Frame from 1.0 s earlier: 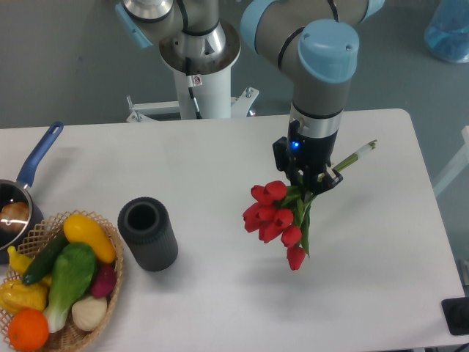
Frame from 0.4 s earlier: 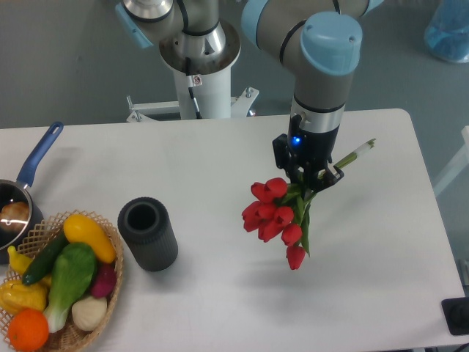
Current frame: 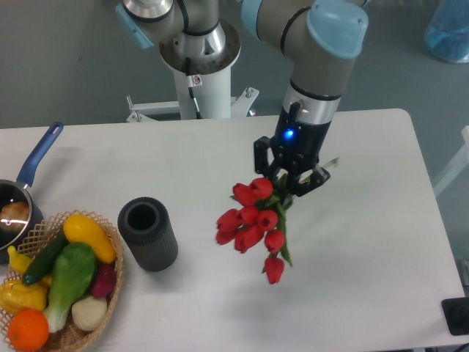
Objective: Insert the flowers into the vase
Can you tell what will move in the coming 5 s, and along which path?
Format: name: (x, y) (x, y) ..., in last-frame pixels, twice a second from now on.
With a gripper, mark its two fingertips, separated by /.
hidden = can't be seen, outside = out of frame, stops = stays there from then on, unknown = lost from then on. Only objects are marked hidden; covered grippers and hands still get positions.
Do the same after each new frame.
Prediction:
red tulip bouquet: (261, 219) (189, 222) (138, 205) (134, 182) (126, 165) (120, 168) (121, 182) (124, 192) (129, 199) (134, 207) (136, 210)
gripper: (277, 201)/(275, 200) (203, 208)/(202, 207) (154, 201)/(150, 196) (157, 187)/(151, 181) (140, 177)/(134, 168) (132, 178)/(125, 169) (135, 191)/(128, 180) (137, 209)/(129, 198) (142, 219)/(133, 205) (169, 234)/(143, 196) (202, 227)/(173, 194)

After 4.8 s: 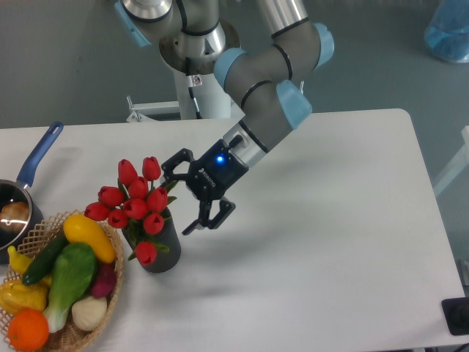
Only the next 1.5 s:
gripper: (183, 233)/(156, 197) (233, 218)/(200, 189) (291, 208)/(255, 186) (324, 194)/(287, 175)

